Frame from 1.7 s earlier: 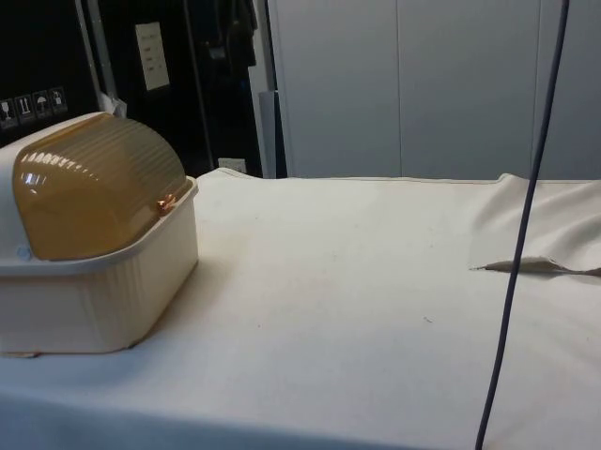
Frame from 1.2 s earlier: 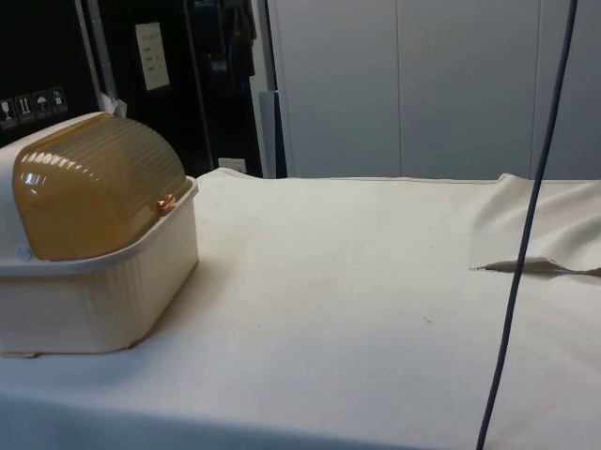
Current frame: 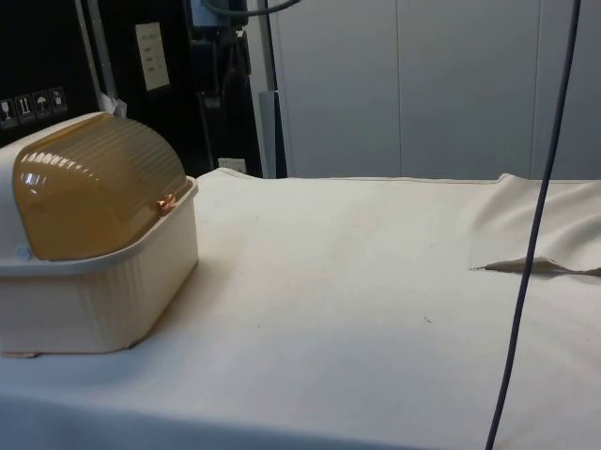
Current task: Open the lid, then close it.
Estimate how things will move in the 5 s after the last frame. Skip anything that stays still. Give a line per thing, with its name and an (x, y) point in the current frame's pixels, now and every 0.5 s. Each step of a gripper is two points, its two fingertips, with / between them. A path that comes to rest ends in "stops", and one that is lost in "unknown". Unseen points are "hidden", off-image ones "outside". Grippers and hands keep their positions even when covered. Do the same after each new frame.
black two-finger gripper: (214, 116)/(241, 97) (207, 146)/(234, 124) (201, 169)/(225, 149) (192, 185)/(215, 166) (185, 196)/(206, 176) (181, 205)/(202, 184) (178, 212)/(200, 192) (179, 215)/(195, 200) (182, 210)/(188, 205) (182, 210)/(185, 206) (175, 206)/(179, 202)

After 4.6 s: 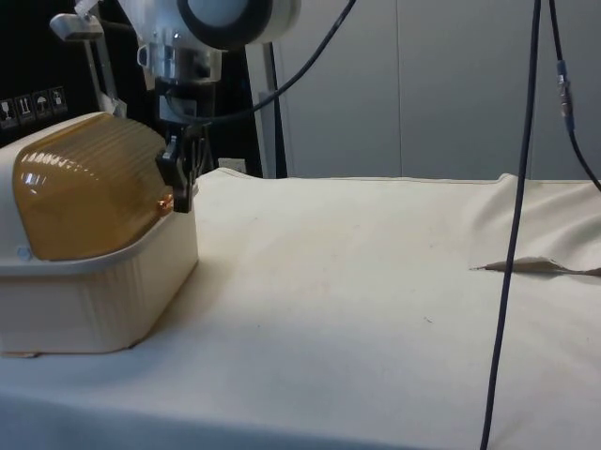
black two-finger gripper: (181, 210)/(185, 206) (174, 205)/(177, 202) (176, 210)/(179, 206) (170, 205)/(174, 201) (164, 200)/(168, 196) (162, 193)/(167, 190) (164, 194)/(168, 190) (176, 207)/(179, 203) (178, 211)/(182, 207) (178, 211)/(182, 207) (171, 204)/(175, 200)

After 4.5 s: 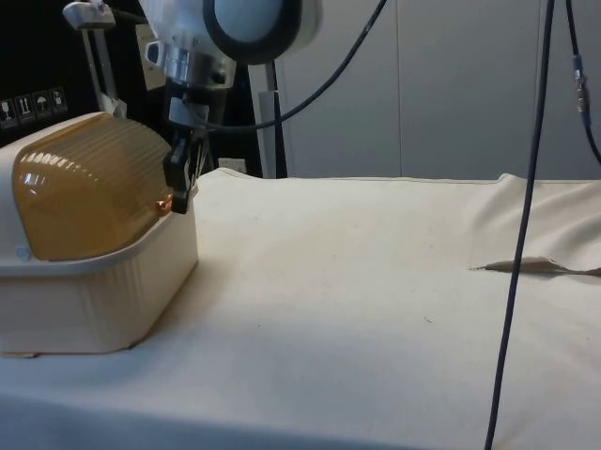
amber translucent lid: (96, 188) (91, 185) (86, 183) (78, 179) (65, 174) (63, 170) (41, 167) (32, 172) stops
cream plastic storage box: (83, 242) (80, 241) (78, 240) (75, 238) (69, 233) (75, 238) (83, 242) stops
black two-finger gripper: (178, 211)/(182, 207) (171, 204)/(175, 200) (163, 197)/(168, 193) (155, 188)/(160, 185) (142, 178)/(146, 174) (134, 172)/(139, 169) (124, 164)/(129, 161) (108, 153)/(113, 150) (84, 133)/(88, 130) (65, 109)/(69, 106) (54, 80)/(61, 77)

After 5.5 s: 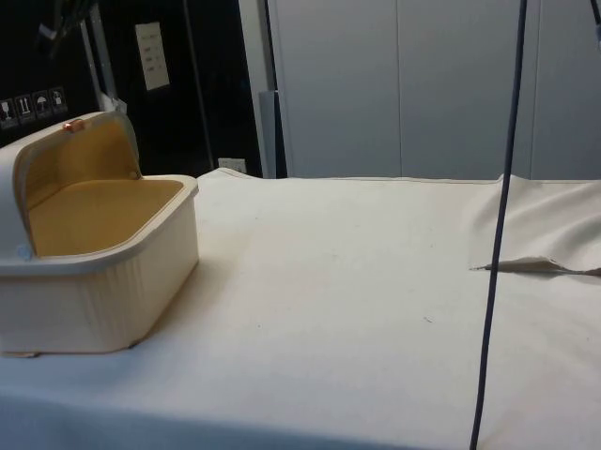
black two-finger gripper: (44, 56)/(53, 54) (33, 58)/(55, 51) (23, 60)/(58, 47) (12, 62)/(60, 44) (13, 74)/(55, 58) (15, 84)/(49, 72) (25, 94)/(50, 86) (37, 106)/(53, 100) (48, 117)/(56, 113) (59, 122)/(64, 119) (69, 126)/(74, 123)

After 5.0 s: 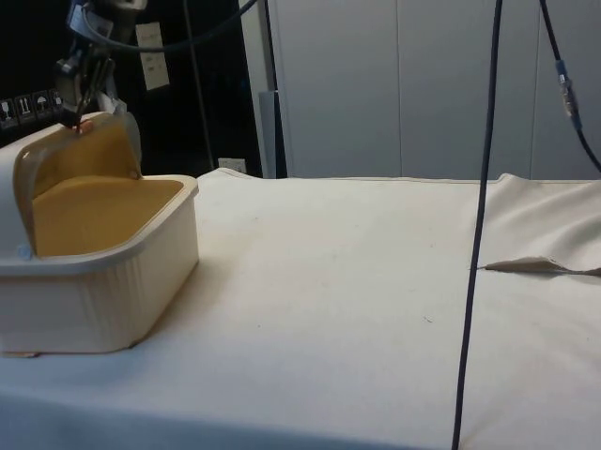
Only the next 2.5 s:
amber translucent lid: (37, 169) (46, 165) (59, 164) (71, 170) (89, 181) (95, 187)
black two-finger gripper: (69, 126)/(74, 123) (85, 128)/(91, 126) (102, 141)/(108, 138) (125, 156)/(130, 153) (144, 178)/(149, 175) (165, 199)/(170, 195)

